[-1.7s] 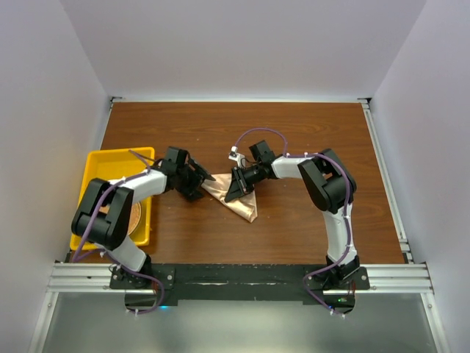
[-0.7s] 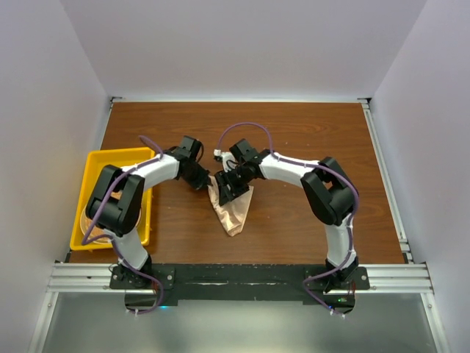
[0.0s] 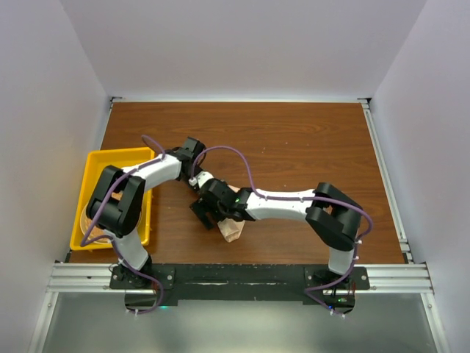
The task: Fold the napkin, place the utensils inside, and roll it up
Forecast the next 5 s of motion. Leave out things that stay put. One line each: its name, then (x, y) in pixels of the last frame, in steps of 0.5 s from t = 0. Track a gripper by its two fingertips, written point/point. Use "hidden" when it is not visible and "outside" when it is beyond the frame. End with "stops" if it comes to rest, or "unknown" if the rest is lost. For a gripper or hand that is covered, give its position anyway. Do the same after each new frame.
peach satin napkin: (229, 208) (228, 208) (226, 209) (229, 208) (235, 210) (238, 209) (239, 208) (238, 209) (238, 209) (238, 208) (233, 205)
robot's left gripper: (210, 191)/(210, 191) (209, 193)/(209, 193) (196, 201)/(207, 191) (193, 186)/(205, 177) (217, 192)/(218, 192) (218, 196)/(219, 196) (218, 195)/(219, 194) (219, 194)/(220, 194) (219, 195)/(219, 194) (218, 195)/(219, 194) (215, 192)/(219, 190)
robot's right gripper: (206, 219)/(224, 203) (213, 210)/(223, 203) (215, 209)/(217, 207) (220, 211)/(221, 210) (226, 212)/(228, 212) (229, 211)/(233, 210) (244, 211)/(250, 208) (247, 214)/(259, 206) (221, 221)/(233, 205) (224, 214)/(233, 201) (225, 206)/(226, 205)

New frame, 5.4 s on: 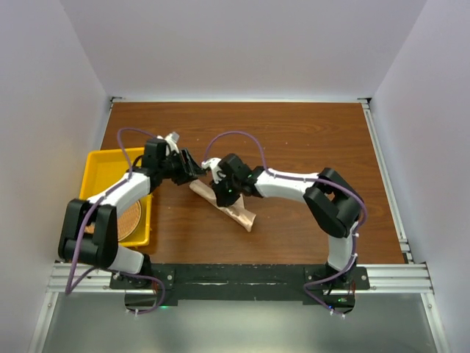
peach satin napkin: (225, 204) (231, 203) (236, 204) (237, 206) (238, 206) (237, 204) (236, 202) (236, 201) (238, 196) (244, 183) (252, 175)
robot's left gripper: (198, 177)/(205, 174) (206, 172)/(210, 170) (223, 181)/(224, 180) (222, 185)/(223, 184) (222, 184)/(224, 184) (221, 180)/(224, 178) (202, 168)/(207, 165) (201, 180)/(206, 176) (199, 180)/(204, 176) (204, 177)/(208, 173) (225, 174)/(228, 170)
robot's right gripper: (219, 204)/(220, 202) (225, 203)/(226, 203) (230, 200)/(231, 201) (233, 194)/(242, 195) (252, 214)/(257, 213) (243, 207)/(258, 197) (226, 213)/(233, 202) (230, 211)/(237, 198) (236, 197)/(237, 195) (242, 179)/(243, 179) (250, 175)/(251, 175)

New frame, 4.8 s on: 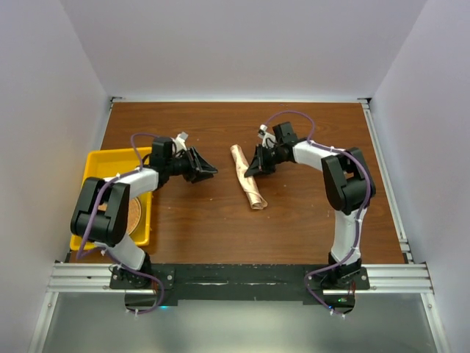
peach satin napkin: (248, 177) (261, 171) (272, 170) (276, 170) (280, 169) (284, 169) (290, 170) (319, 195) (333, 224) (342, 238) (342, 238)
robot's left gripper: (213, 175)/(217, 171) (243, 167)/(246, 163) (257, 169)/(259, 166) (255, 169)/(258, 166) (248, 170)/(251, 168) (236, 184)/(239, 182) (230, 190)/(233, 188) (227, 192)/(231, 191) stops
robot's right gripper: (246, 176)/(247, 176) (262, 169)/(262, 169) (273, 168)/(276, 172) (273, 162)/(284, 170) (262, 170)/(283, 170) (270, 173)/(289, 171) (286, 171)/(296, 170) (317, 193)/(327, 198) (332, 220)/(337, 232) (340, 225)/(345, 249) (345, 218)/(358, 242)

